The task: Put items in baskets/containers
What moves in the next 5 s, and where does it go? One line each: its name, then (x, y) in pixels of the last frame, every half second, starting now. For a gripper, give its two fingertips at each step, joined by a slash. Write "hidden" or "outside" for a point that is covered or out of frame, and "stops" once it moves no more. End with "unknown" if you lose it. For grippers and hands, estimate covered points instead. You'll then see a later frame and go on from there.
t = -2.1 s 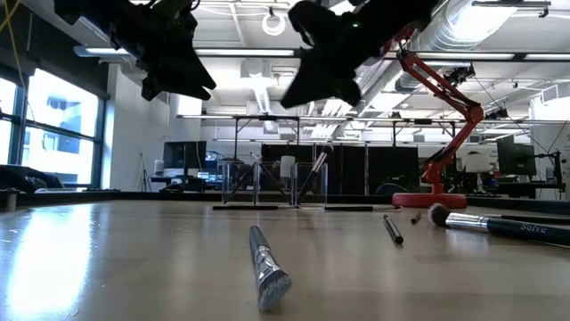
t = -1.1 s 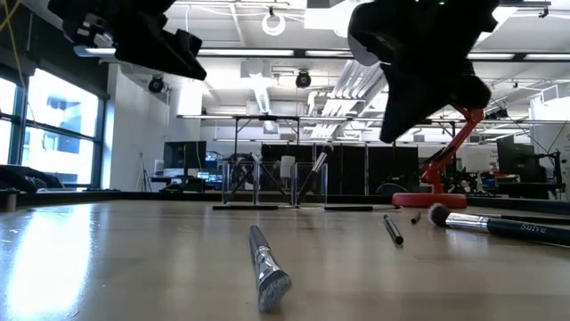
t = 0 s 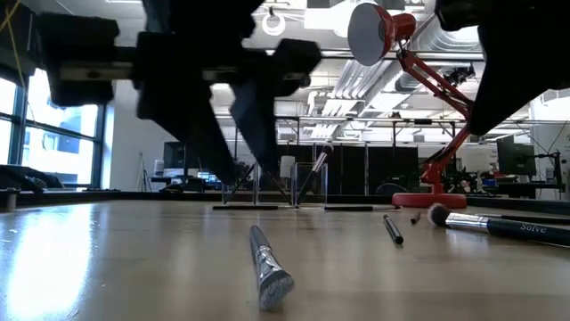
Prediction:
angled makeup brush with grey bristles: (266, 263) (281, 261) (317, 251) (339, 240) (346, 237) (353, 234) (352, 227) (346, 217) (341, 207) (332, 206) (314, 197)
robot's left gripper: (273, 162)/(237, 170) (262, 223)/(223, 232) (231, 266)/(227, 267) (247, 266)/(245, 267) (271, 263)/(270, 263) (274, 263)/(273, 263) (293, 258)/(288, 261) (323, 228)/(317, 232) (328, 224)/(322, 227) (324, 225)/(323, 225) (290, 234)/(290, 235)
robot's right gripper: (474, 131)/(474, 131) (477, 126)/(477, 127) (455, 117)/(455, 117) (476, 137)/(469, 142) (457, 235)/(440, 228) (476, 279)/(474, 277) (463, 266)/(461, 265) (443, 227)/(443, 227) (415, 208)/(415, 208) (415, 203)/(414, 203) (426, 162)/(417, 168)

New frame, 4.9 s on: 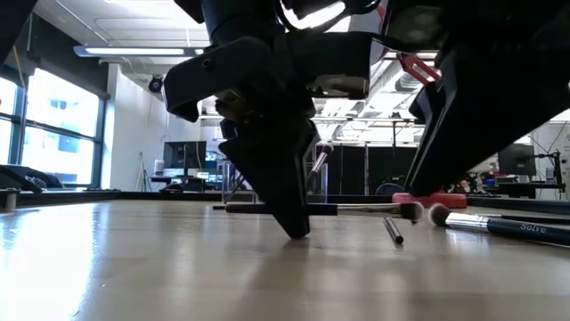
angled makeup brush with grey bristles: (324, 210) (286, 161) hidden hidden hidden hidden hidden (265, 8) (247, 37) (247, 88) (247, 140)
robot's left gripper: (297, 232)/(296, 232) (259, 183)/(259, 182) (272, 39)/(272, 35) outside outside outside outside (278, 29)/(279, 26) (261, 56)/(261, 55) (246, 110)/(247, 109) (251, 145)/(252, 144)
robot's right gripper: (418, 183)/(411, 186) (472, 131)/(464, 142) (361, 59)/(366, 65) outside outside outside outside outside (361, 65)/(374, 74) (359, 85)/(370, 89) (355, 95)/(366, 98)

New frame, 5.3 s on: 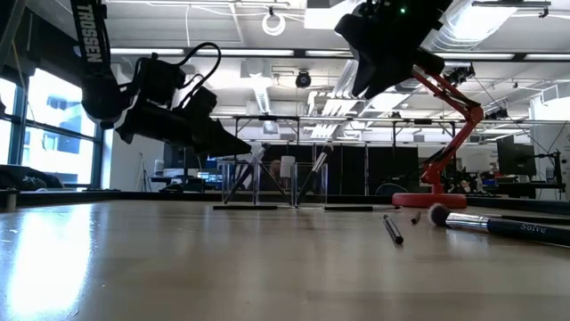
thin black makeup brush: (531, 219) (531, 219) (531, 219) (531, 219) (531, 219) (531, 219) (531, 219) (531, 219) (532, 220) (527, 218) (485, 204)
robot's left gripper: (250, 151)/(251, 149) (250, 135)/(252, 134) (259, 93)/(261, 92) (293, 58)/(294, 57) (303, 86)/(303, 86) (302, 89)/(302, 89) (304, 88)/(304, 88) (304, 88)/(304, 88) (307, 84)/(307, 84) (308, 83)/(308, 83) (313, 76)/(314, 76)
robot's right gripper: (355, 97)/(366, 99) (360, 103)/(371, 105) (391, 120)/(399, 120) (430, 129)/(430, 129) (502, 175)/(502, 175) (522, 183)/(521, 184) (523, 185)/(523, 185) (543, 198)/(539, 197) outside (558, 233)/(557, 233) (481, 199)/(481, 199)

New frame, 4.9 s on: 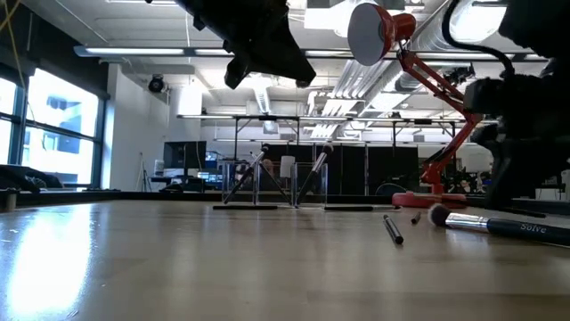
thin black makeup brush: (492, 208) (458, 190) (425, 172) (402, 146) (379, 120) (366, 110) (366, 110) (366, 110) (366, 111) (365, 107) (361, 108)
robot's left gripper: (314, 76)/(314, 76) (332, 104)/(332, 104) (336, 106)/(345, 96) (337, 101)/(356, 77) (334, 108)/(352, 82) (330, 106)/(347, 82) (338, 112)/(356, 88) (349, 112)/(368, 90) (351, 105)/(364, 88) (352, 103)/(363, 89) (354, 108)/(364, 95)
robot's right gripper: (491, 205)/(491, 205) (473, 193)/(473, 193) (456, 180)/(456, 180) (408, 132)/(408, 132) (386, 122)/(386, 122) (371, 110)/(371, 110) (370, 110)/(370, 110) (369, 111)/(369, 111) (369, 111)/(369, 111) (368, 108)/(368, 108) (365, 100)/(365, 100)

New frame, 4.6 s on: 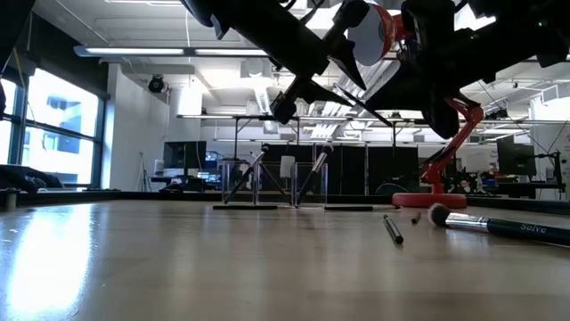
thin black makeup brush: (364, 106) (360, 109) (356, 111) (348, 115) (289, 110) (263, 128) (261, 142) (263, 154) (262, 162) (266, 170) (277, 173)
robot's left gripper: (352, 104)/(363, 89) (355, 106)/(362, 97) (360, 104)/(361, 103) (361, 105)/(362, 104) (304, 110)/(305, 110) (271, 104)/(271, 103) (280, 124)/(280, 123) (276, 138)/(277, 138) (274, 143)/(276, 142) (271, 137)/(279, 132) (262, 112)/(270, 104)
robot's right gripper: (366, 105)/(366, 105) (365, 100)/(365, 100) (368, 107)/(370, 111) (388, 130)/(390, 139) (392, 139)/(394, 146) (381, 133)/(386, 138) (377, 135)/(383, 140) (377, 135)/(383, 140) (378, 134)/(384, 139) (377, 135)/(383, 140) (375, 138)/(380, 144)

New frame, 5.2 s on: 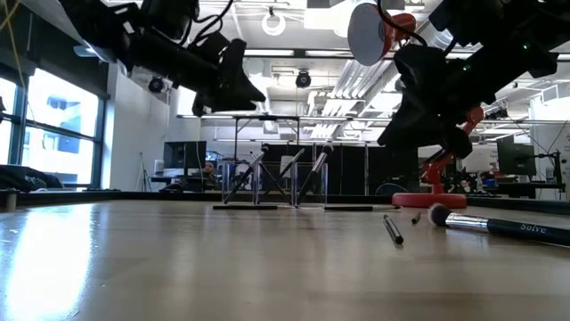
large round Solve makeup brush: (504, 226) (504, 226) (504, 226) (504, 226) (504, 226) (504, 226) (503, 226) (499, 226) (479, 206) (427, 148) (273, 131)
robot's left gripper: (257, 107)/(266, 99) (245, 108)/(257, 95) (215, 142)/(220, 137) (185, 166)/(185, 166) (186, 160)/(186, 160) (185, 160)/(185, 160) (182, 161)/(182, 161) (181, 160)/(181, 160) (172, 161)/(172, 161) (168, 149)/(168, 149) (154, 169)/(154, 169)
robot's right gripper: (378, 143)/(383, 149) (383, 143)/(387, 151) (384, 143)/(388, 151) (402, 146)/(402, 146) (449, 139)/(450, 139) (470, 136)/(475, 136) (478, 183)/(499, 180) (481, 230)/(495, 224) (475, 232)/(478, 230) (406, 141)/(409, 141) (270, 118)/(273, 120)

